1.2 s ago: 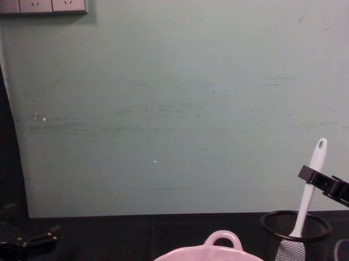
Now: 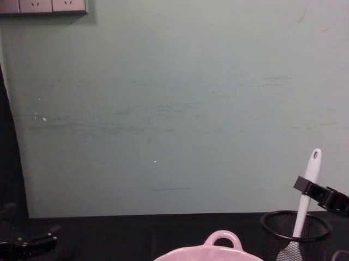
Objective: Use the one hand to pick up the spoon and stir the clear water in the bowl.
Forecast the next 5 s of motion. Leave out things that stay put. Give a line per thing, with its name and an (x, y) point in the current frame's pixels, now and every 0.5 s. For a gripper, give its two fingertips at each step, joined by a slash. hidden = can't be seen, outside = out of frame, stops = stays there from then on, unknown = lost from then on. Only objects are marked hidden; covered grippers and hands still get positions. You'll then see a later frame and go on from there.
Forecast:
white spatula spoon: (300, 220) (301, 220) (302, 221) (305, 225) (306, 227) (309, 228) stops
robot's right gripper: (298, 183)/(302, 184) (298, 183)/(302, 185) (293, 182)/(304, 185) (286, 178)/(310, 187) (284, 178)/(313, 188) (285, 185)/(319, 190) (297, 195)/(335, 190) (317, 190)/outside outside outside outside

